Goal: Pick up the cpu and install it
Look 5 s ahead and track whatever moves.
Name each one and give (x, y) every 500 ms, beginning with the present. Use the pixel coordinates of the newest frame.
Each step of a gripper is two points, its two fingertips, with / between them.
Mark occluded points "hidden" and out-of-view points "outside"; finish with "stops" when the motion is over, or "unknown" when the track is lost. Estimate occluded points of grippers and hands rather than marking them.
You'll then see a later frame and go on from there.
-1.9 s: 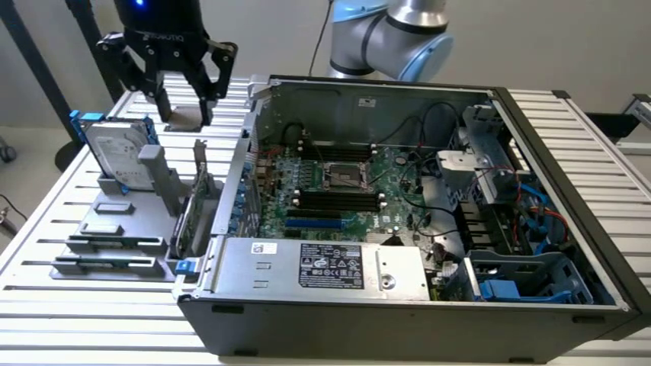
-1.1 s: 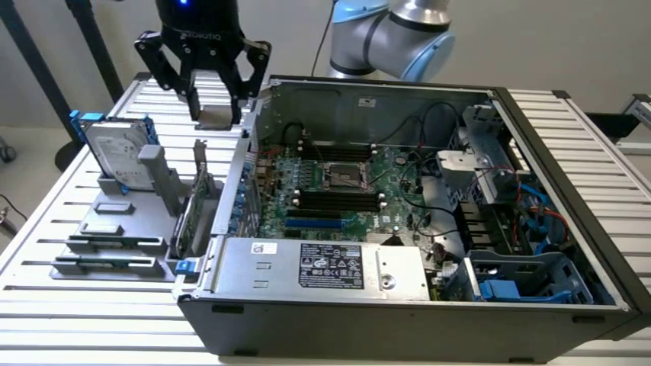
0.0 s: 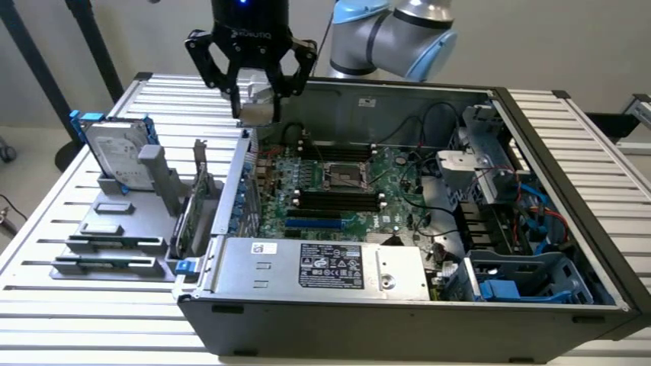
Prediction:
square silver CPU: (255, 115) (272, 112) (290, 111) (307, 112) (323, 113) (334, 115) (337, 118) (340, 121) (344, 124) stops
gripper: (278, 118)/(243, 115) (294, 116)/(260, 113) (310, 114)/(277, 112) (326, 116)/(295, 113) (342, 117)/(311, 115) (356, 119)/(326, 116) (361, 122)/(332, 120) (362, 126)/(334, 124) (361, 129)/(333, 126) stops

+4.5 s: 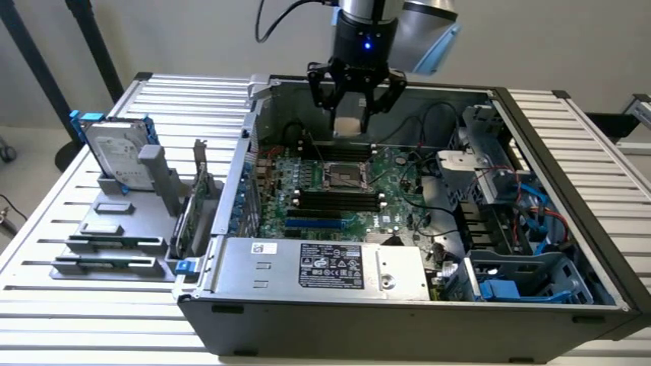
gripper: (360, 130)/(333, 128) (361, 132)/(333, 130) (361, 132)/(333, 130) (361, 132)/(333, 130) (361, 132)/(333, 130) (360, 132)/(333, 130) (360, 135)/(333, 131) (360, 137)/(333, 132) (360, 140)/(334, 132) (360, 142)/(334, 134) (359, 145)/(335, 135)

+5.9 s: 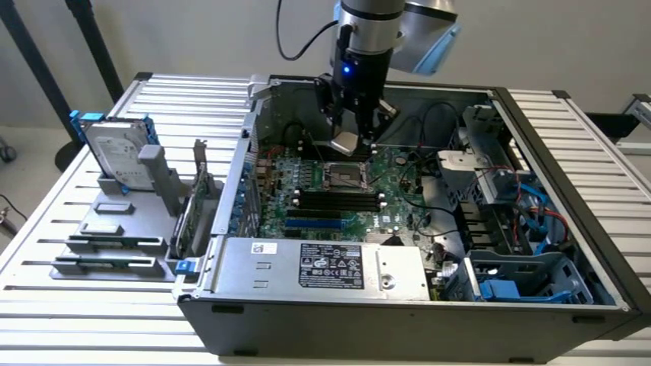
square silver CPU: (345, 143) (345, 145) (345, 146) (345, 147) (345, 149) (345, 150) (345, 152) (345, 155) (346, 158) (347, 161) (347, 163)
gripper: (358, 150)/(337, 138) (357, 152)/(337, 139) (357, 154)/(338, 140) (356, 156)/(339, 140) (355, 158)/(340, 142) (354, 160)/(341, 143) (353, 163)/(342, 146) (352, 166)/(343, 148) (351, 169)/(345, 151) (350, 172)/(346, 154) (349, 175)/(347, 156)

